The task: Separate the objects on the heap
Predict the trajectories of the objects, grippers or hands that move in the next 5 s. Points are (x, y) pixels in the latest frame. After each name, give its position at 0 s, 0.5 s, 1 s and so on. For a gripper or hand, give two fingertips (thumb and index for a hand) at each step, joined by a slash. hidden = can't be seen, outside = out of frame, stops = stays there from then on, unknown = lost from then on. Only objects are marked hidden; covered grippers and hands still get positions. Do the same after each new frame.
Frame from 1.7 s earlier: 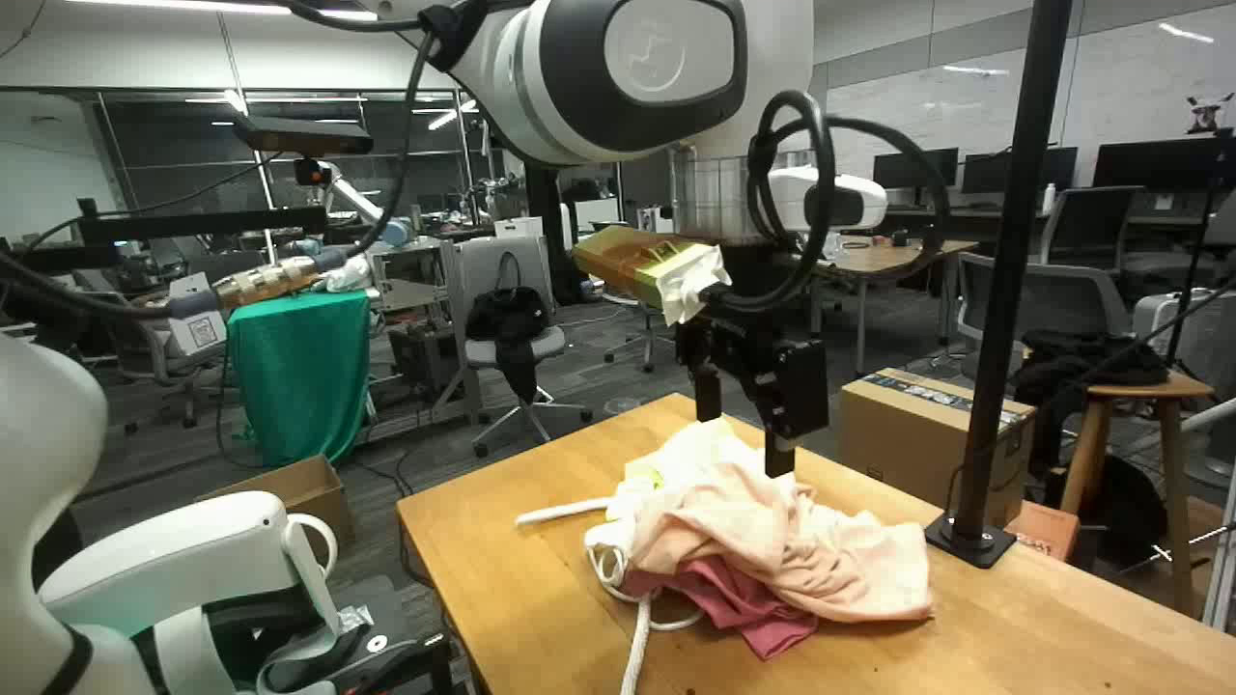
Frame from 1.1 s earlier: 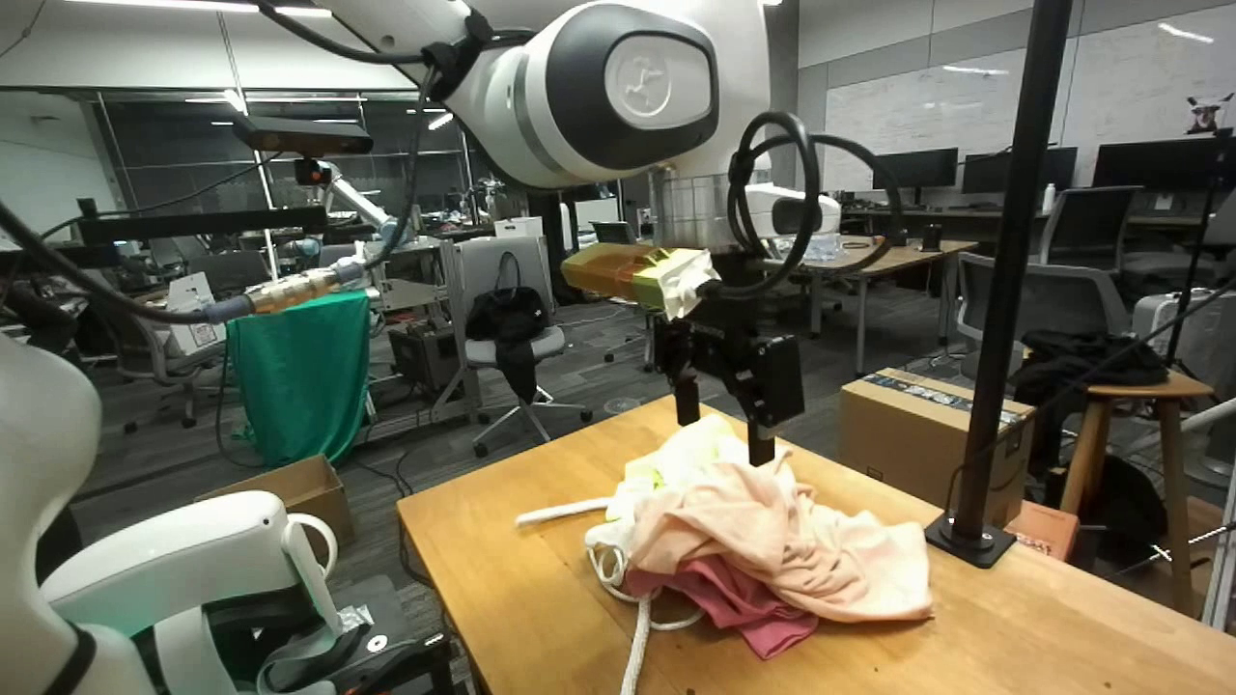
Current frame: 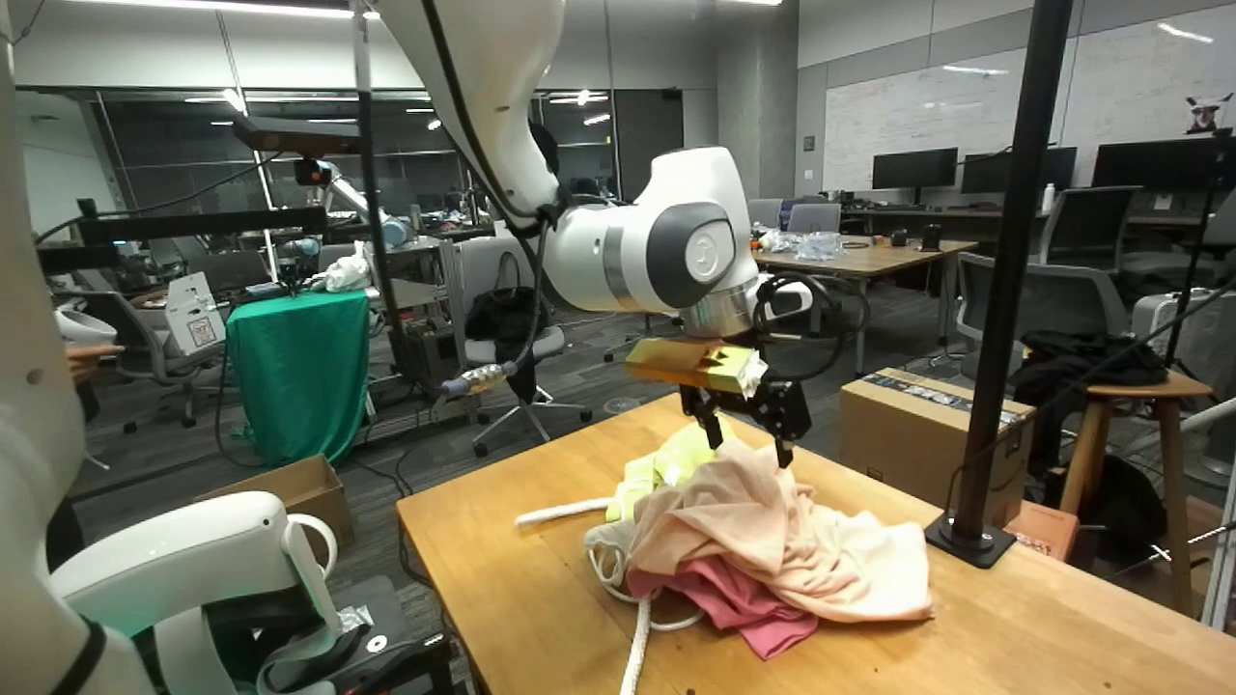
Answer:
peach cloth: (776, 541) (782, 546) (787, 551) (795, 554) (851, 524) (906, 495) (979, 474) (1125, 488) (1127, 580) (1085, 678) (1085, 678)
gripper: (784, 461)/(719, 446) (809, 501)/(744, 483) (800, 519)/(754, 504) (776, 516)/(768, 513) (804, 493)/(798, 492) (897, 420)/(891, 420) (1025, 360)/(1018, 360) outside/(1234, 359) outside (1196, 438)/(1105, 420) (913, 492)/(848, 469)

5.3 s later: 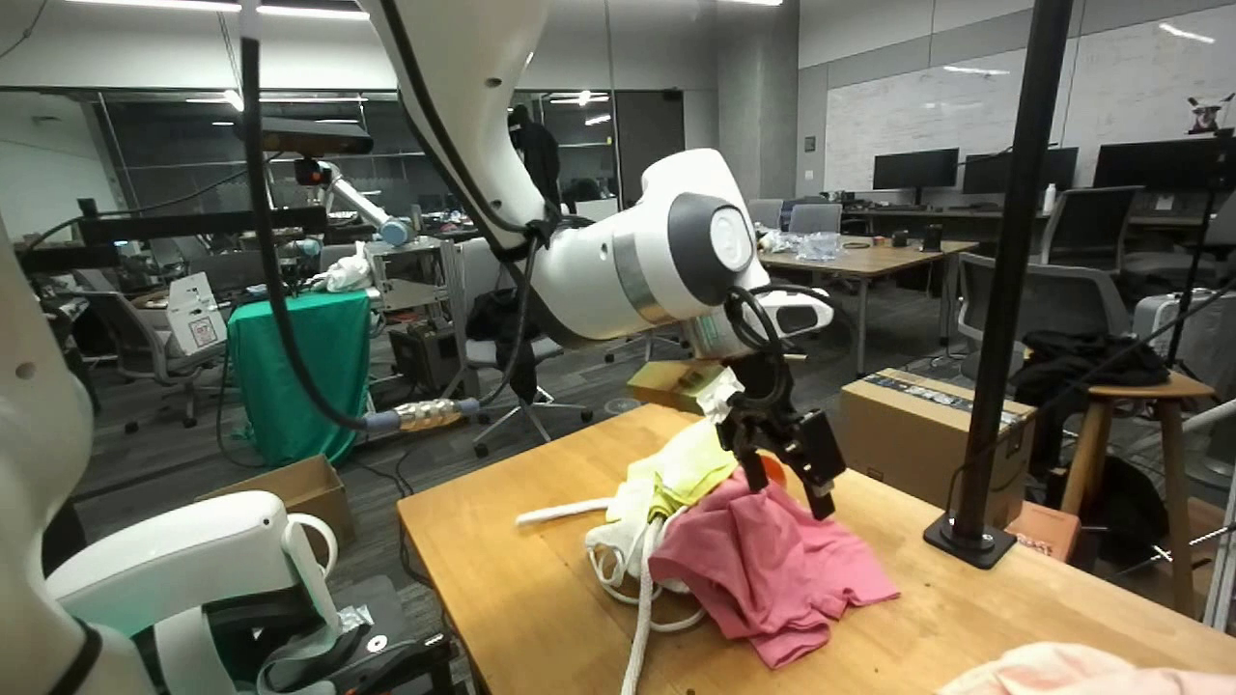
pink cloth: (769, 564) (769, 564) (769, 566) (774, 571) (790, 575) (802, 528) (836, 450) (858, 359) (862, 283) (840, 321) (870, 497)
white towel: (661, 546) (661, 546) (661, 546) (662, 551) (670, 556) (709, 554) (771, 517) (812, 484) (815, 430) (793, 460) (780, 583)
yellow cloth: (680, 473) (680, 473) (680, 477) (678, 480) (678, 483) (680, 489) (680, 504) stops
white rope: (622, 575) (622, 575) (622, 575) (625, 577) (633, 581) (670, 586) (701, 597) (713, 608) stops
gripper: (827, 512)/(765, 488) (743, 514)/(677, 493) (736, 531)/(667, 512) (752, 551)/(709, 538) (755, 548)/(749, 546) (789, 473)/(783, 472) (820, 402)/(813, 401) (837, 311)/(830, 310) (833, 230)/(827, 230) (814, 268)/(807, 267) (841, 411)/(834, 408)

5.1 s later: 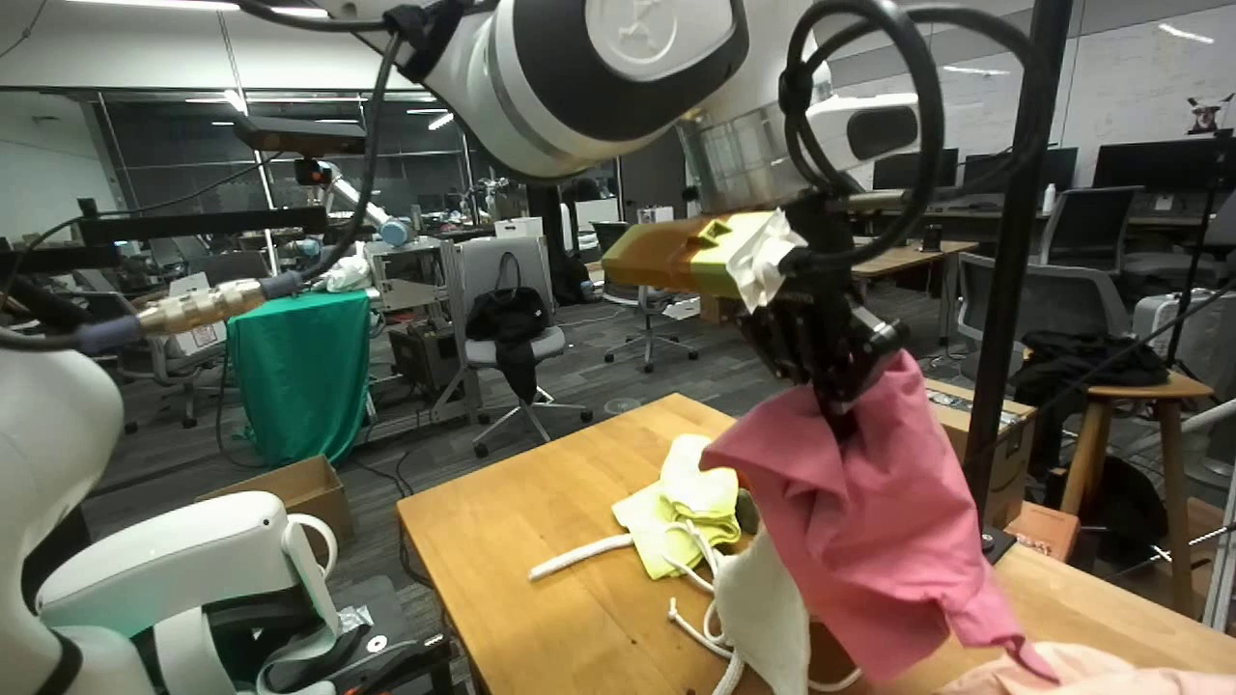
pink cloth: (875, 521) (873, 646) hidden hidden hidden hidden hidden hidden hidden hidden hidden
white towel: (778, 600) (777, 631) (816, 655) (844, 670) (861, 673) (878, 675) (891, 676) stops
gripper: (844, 434)/(837, 431) (888, 648)/(880, 641) outside outside outside outside outside/(894, 692) outside/(823, 632) outside/(766, 644) outside/(834, 649) outside/(820, 665)

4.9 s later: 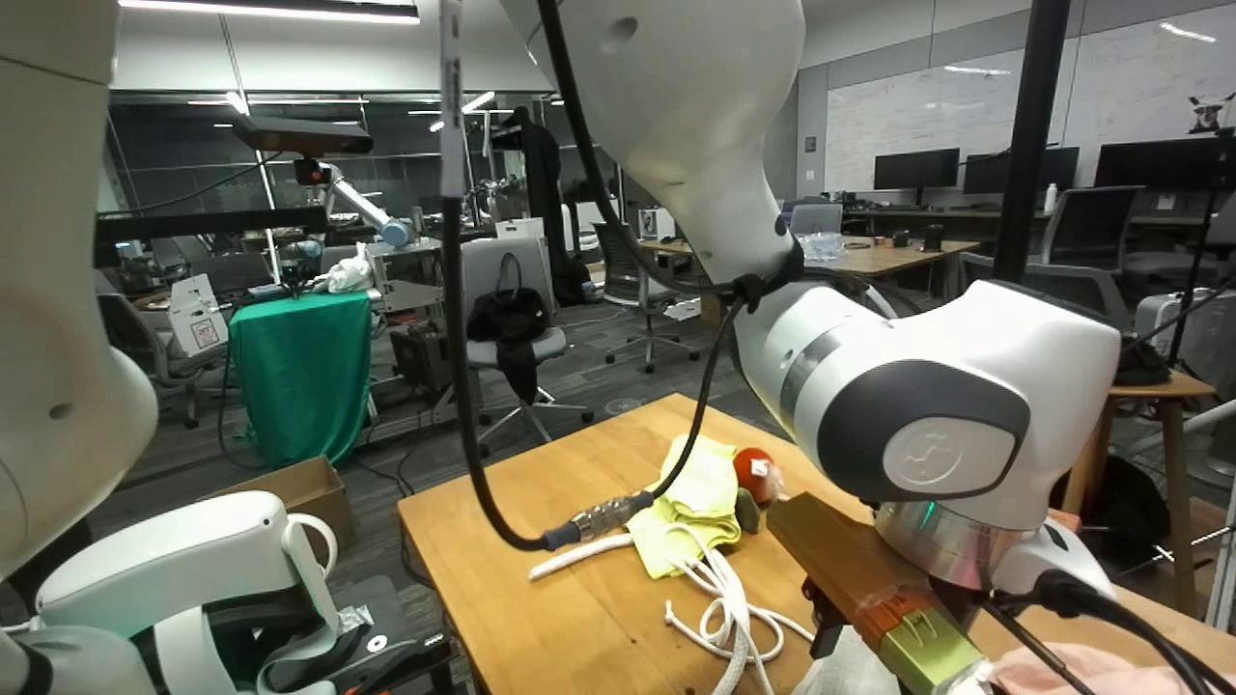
white towel: (894, 676) (894, 676) (894, 682) (894, 685) (860, 679) (853, 616) (837, 561) (774, 501) (705, 450) (676, 426) (652, 396)
human hand: outside outside outside outside outside outside (6, 226)/(25, 234) outside outside (174, 192)/(199, 200) (204, 179)/(226, 185)
gripper: outside/(823, 663) outside/(815, 692) outside outside outside (848, 550)/(839, 544) (827, 431)/(819, 427) (774, 390)/(765, 389) (687, 341)/(680, 342) (655, 327)/(649, 328) (630, 307)/(625, 307)

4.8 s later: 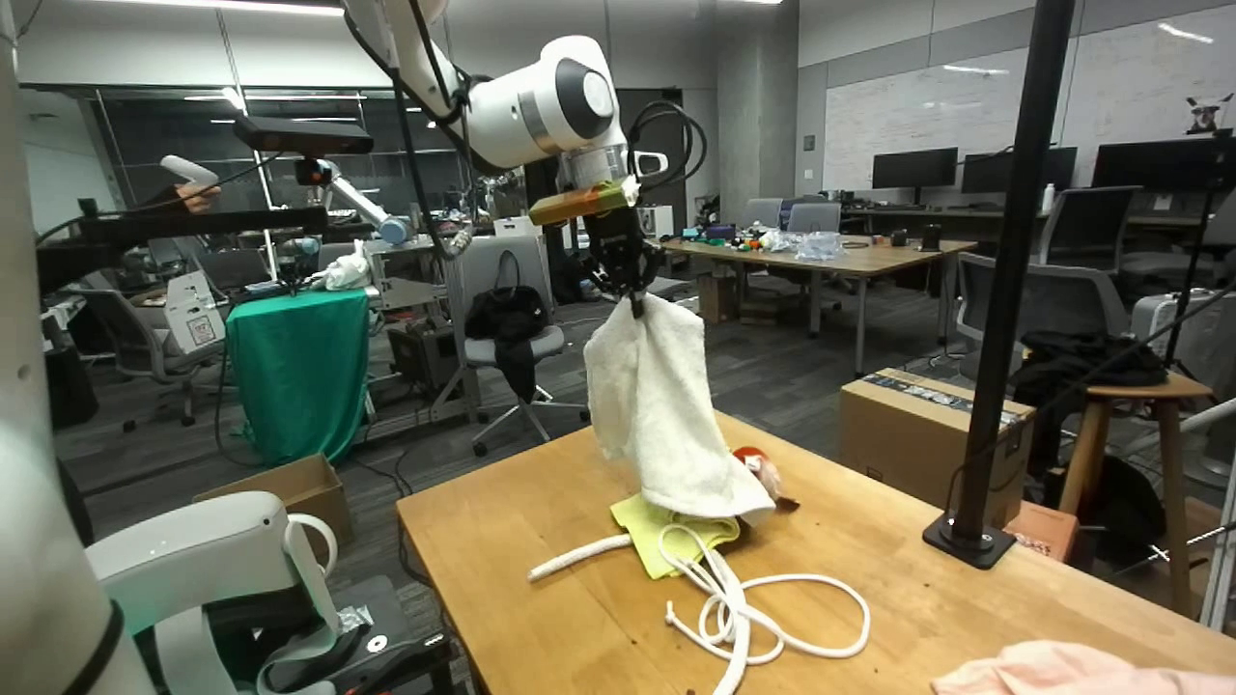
white towel: (666, 411) (631, 374) (617, 350) (632, 346) (647, 367) (659, 406) stops
human hand: (195, 183)/(218, 191) (217, 171)/(238, 177) (230, 164)/(249, 168) outside outside outside outside outside (93, 313)/(112, 319) (96, 316)/(119, 321) (107, 322)/(133, 326)
gripper: (641, 316)/(635, 316) (613, 289)/(608, 290) (602, 266)/(598, 266) (621, 266)/(617, 266) (647, 306)/(643, 306) (663, 318)/(644, 320) (695, 314)/(658, 319) (750, 365)/(706, 367) (742, 433)/(688, 429) (717, 489)/(654, 487) (713, 495)/(649, 496)

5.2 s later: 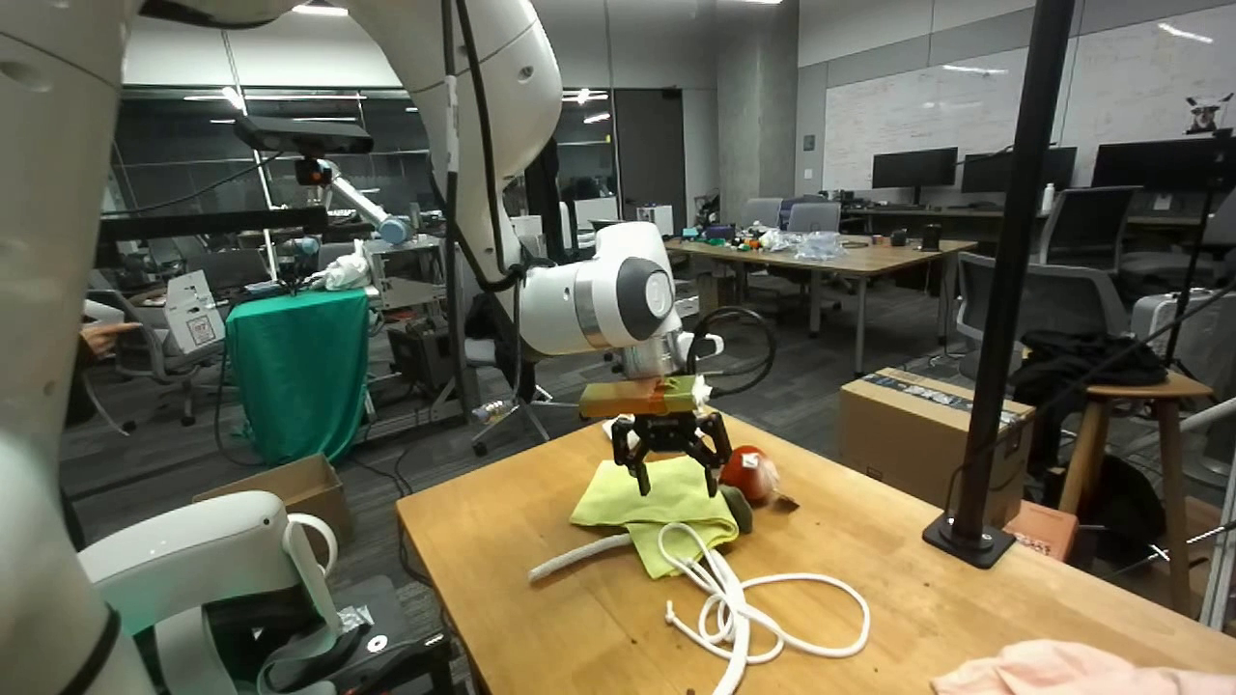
yellow cloth: (659, 508) (659, 508) (659, 508) (656, 506) (649, 500) (639, 490) (612, 461) (557, 460) (509, 472) (473, 485) (473, 491)
human hand: (112, 324)/(139, 328) (120, 334)/(147, 337) (123, 337)/(148, 340) (118, 327)/(141, 333) (114, 305)/(138, 312) (110, 272)/(135, 278) outside outside outside (109, 284)/(132, 282) (120, 287)/(149, 287)
gripper: (711, 492)/(649, 493) (707, 498)/(647, 498) (706, 515)/(648, 514) (693, 516)/(658, 516) (680, 514)/(670, 514) (662, 486)/(654, 486) (637, 452)/(629, 453) (580, 451)/(572, 450) (521, 469)/(513, 467) (495, 478)/(487, 475) (491, 484)/(482, 480)

